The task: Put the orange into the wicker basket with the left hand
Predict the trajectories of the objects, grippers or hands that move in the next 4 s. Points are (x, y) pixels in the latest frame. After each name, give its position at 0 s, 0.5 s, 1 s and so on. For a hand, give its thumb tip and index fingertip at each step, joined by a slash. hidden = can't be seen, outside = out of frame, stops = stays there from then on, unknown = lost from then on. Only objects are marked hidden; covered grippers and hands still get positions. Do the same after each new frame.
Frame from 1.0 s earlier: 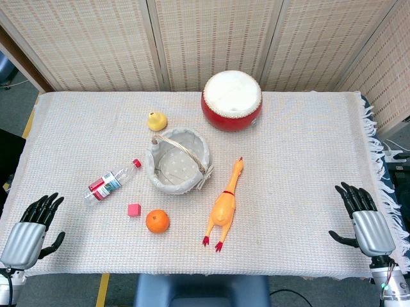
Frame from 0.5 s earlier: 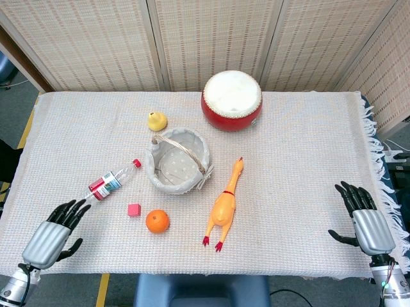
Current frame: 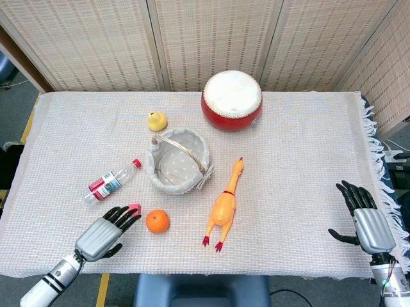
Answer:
orange: (158, 221) (158, 221) (158, 221) (156, 221) (155, 204) (183, 177) (179, 165) (180, 159) (192, 161)
left robot hand: (121, 244)/(140, 216) (138, 243)/(159, 217) (155, 240)/(175, 215) (153, 232)/(167, 212) (154, 217)/(166, 193) (183, 189)/(195, 166) (178, 177)/(188, 151) (151, 182)/(160, 152) (126, 195)/(135, 163)

